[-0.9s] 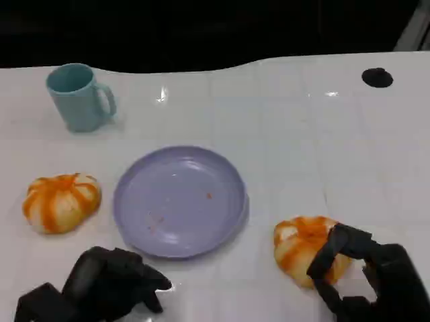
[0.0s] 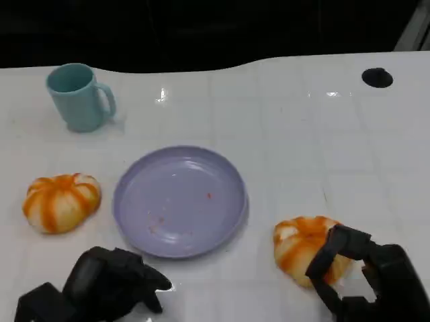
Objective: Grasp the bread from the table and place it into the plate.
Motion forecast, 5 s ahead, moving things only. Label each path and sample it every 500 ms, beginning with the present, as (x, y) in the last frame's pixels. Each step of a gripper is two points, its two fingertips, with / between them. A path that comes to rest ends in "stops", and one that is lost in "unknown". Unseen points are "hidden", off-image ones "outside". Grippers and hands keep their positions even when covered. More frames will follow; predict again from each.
orange-striped bread roll: (312, 251) (312, 251) (312, 251) (312, 251) (309, 249) (306, 240) (295, 218) (261, 193) (221, 185) (205, 193) (203, 197)
left gripper: (161, 311)/(171, 286) (161, 311)/(171, 286) (161, 311)/(171, 286) (162, 311)/(172, 286) (162, 312)/(172, 286) (163, 313)/(173, 287) (163, 313)/(173, 287) (163, 313)/(173, 287) (164, 313)/(174, 288) (166, 314)/(177, 288) (168, 315)/(179, 288)
right gripper: (313, 280)/(308, 275) (311, 284)/(290, 237) (313, 288)/(280, 217) (323, 293)/(284, 222) (323, 289)/(286, 224) (315, 271)/(290, 219) (300, 249)/(286, 203) (263, 226)/(250, 178) (229, 215)/(209, 171) (216, 216)/(187, 168) (217, 225)/(187, 163)

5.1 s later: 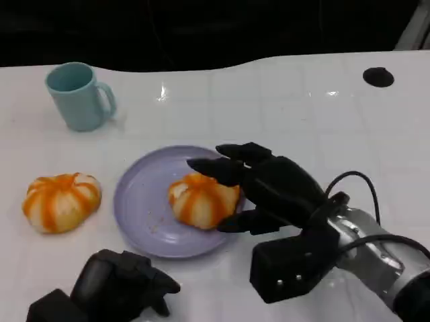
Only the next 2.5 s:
right gripper: (218, 227)/(187, 162) (241, 237)/(218, 165) (281, 256)/(262, 233) (294, 264)/(278, 248) (307, 273)/(294, 263) (320, 281)/(310, 278)

